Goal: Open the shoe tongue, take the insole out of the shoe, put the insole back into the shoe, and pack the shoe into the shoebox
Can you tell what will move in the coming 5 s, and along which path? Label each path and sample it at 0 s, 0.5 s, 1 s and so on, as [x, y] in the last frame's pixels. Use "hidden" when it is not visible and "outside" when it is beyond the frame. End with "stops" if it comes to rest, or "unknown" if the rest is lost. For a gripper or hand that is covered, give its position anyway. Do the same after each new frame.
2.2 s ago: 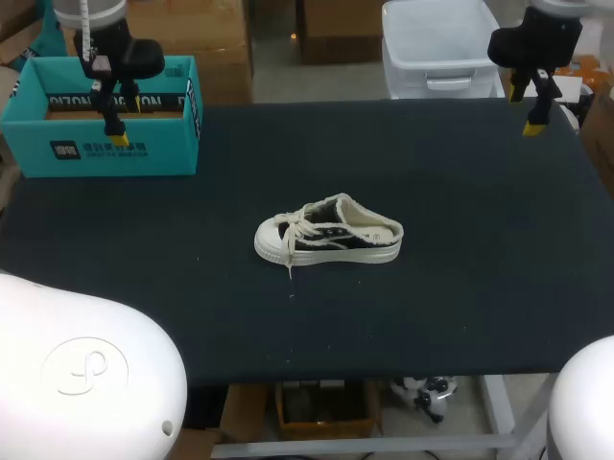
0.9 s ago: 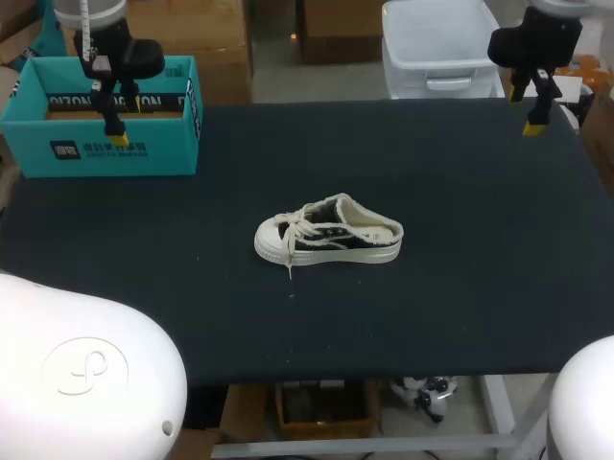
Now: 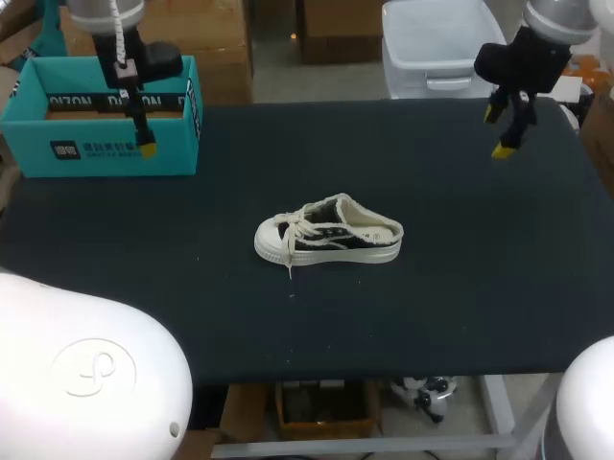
robot's left gripper: [147, 134] [162, 152] [167, 154] [189, 168] [202, 187] [217, 194] [225, 195] [231, 196] [251, 197] [303, 192] [341, 204]
robot's right gripper: [495, 133] [457, 177] [450, 185] [431, 198] [420, 225] [402, 236] [386, 238] [382, 241] stops

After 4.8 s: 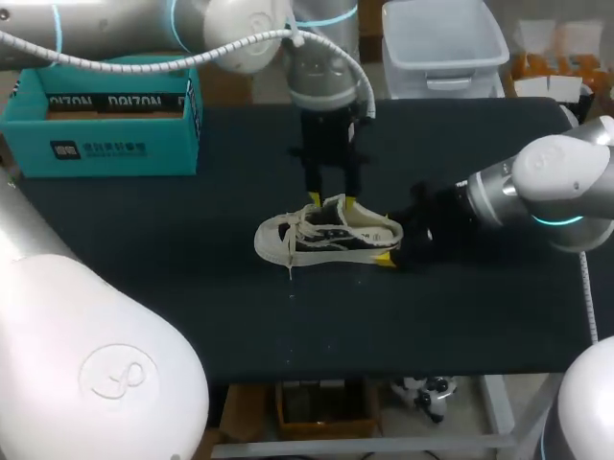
robot's left gripper: [332, 197] [339, 205] [337, 209] [334, 207] [300, 196] [273, 202] [278, 187] [301, 175] [322, 172] [325, 172] [332, 193]

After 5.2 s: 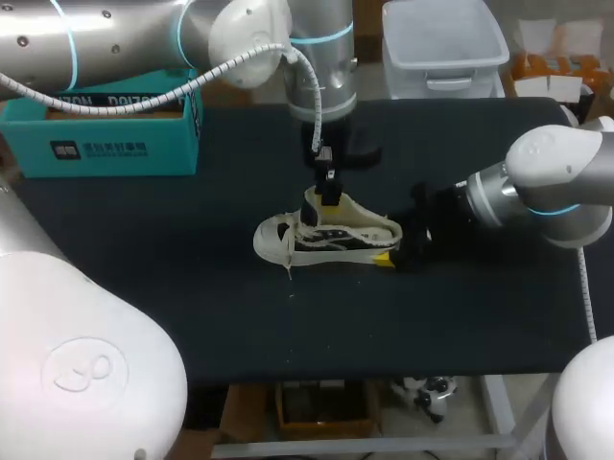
robot's left gripper: [335, 206] [339, 218] [337, 232] [330, 241] [333, 246] [336, 246] [336, 244] [336, 242] [339, 237] [342, 232] [342, 229]

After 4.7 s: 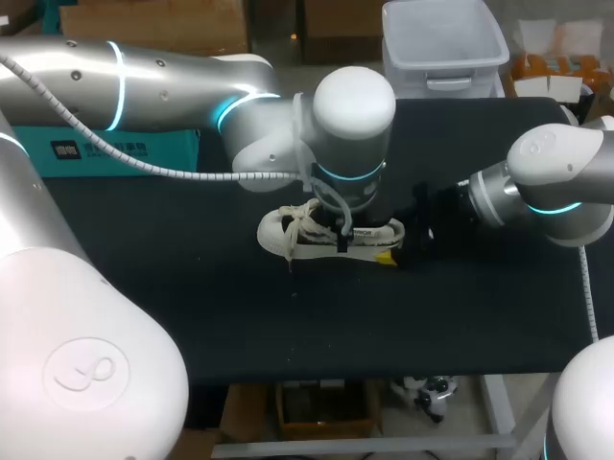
blue and white insole: [336, 233] [337, 230] [341, 227] [351, 223] [362, 210] [372, 194] [382, 177] [362, 159] [306, 163] [286, 169] [266, 175]
robot's left gripper: [342, 230] [345, 227] [355, 210] [356, 209] [361, 203] [367, 181] [369, 160] [346, 142] [291, 146] [250, 155] [234, 162]
robot's right gripper: [384, 242] [384, 241] [384, 242] [384, 243] [383, 243] [385, 243] [404, 242] [414, 205] [380, 190] [355, 196] [346, 201]

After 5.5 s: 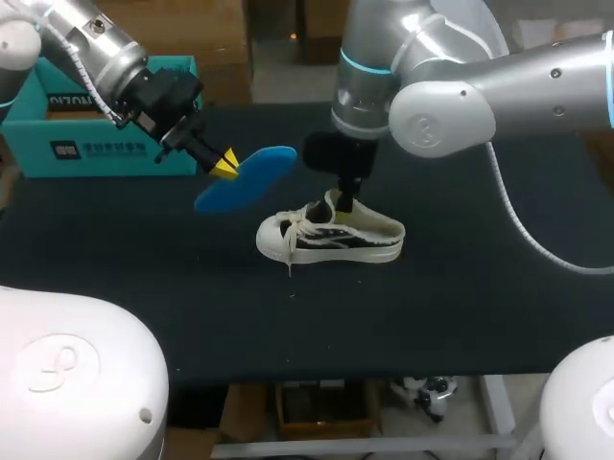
black and white canvas shoe: [330, 232] [335, 230] [340, 228] [340, 237] [341, 239] stops
blue and white insole: [246, 181] [257, 169] [269, 157] [288, 144] [289, 142] [285, 141] [281, 141] [279, 145] [283, 149] [291, 158] [303, 160]
robot's left gripper: [232, 167] [233, 167] [249, 144] [274, 127] [276, 127] [270, 127] [263, 126] [263, 129] [266, 134] [270, 144] [280, 150]
robot's right gripper: [344, 205] [341, 203] [356, 199] [362, 214] [359, 222] [366, 220] [373, 216] [385, 207] [393, 215] [395, 220] [403, 228]

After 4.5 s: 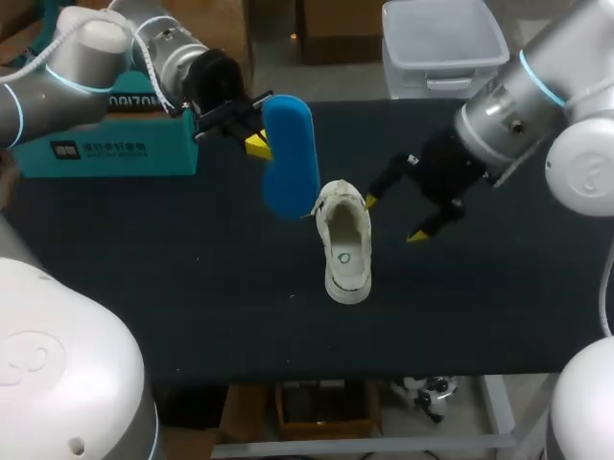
blue and white insole: [291, 158] [303, 160] [317, 172] [330, 197] [335, 216] [340, 235] [341, 237] [343, 239] [346, 242] [349, 252] [350, 253]
robot's left gripper: [270, 144] [280, 150] [294, 162] [312, 185] [319, 210] [319, 222] [326, 231] [325, 231] [322, 226] [310, 233] [302, 233]
robot's right gripper: [395, 220] [403, 228] [403, 225] [394, 241] [384, 249] [375, 247] [369, 248] stops

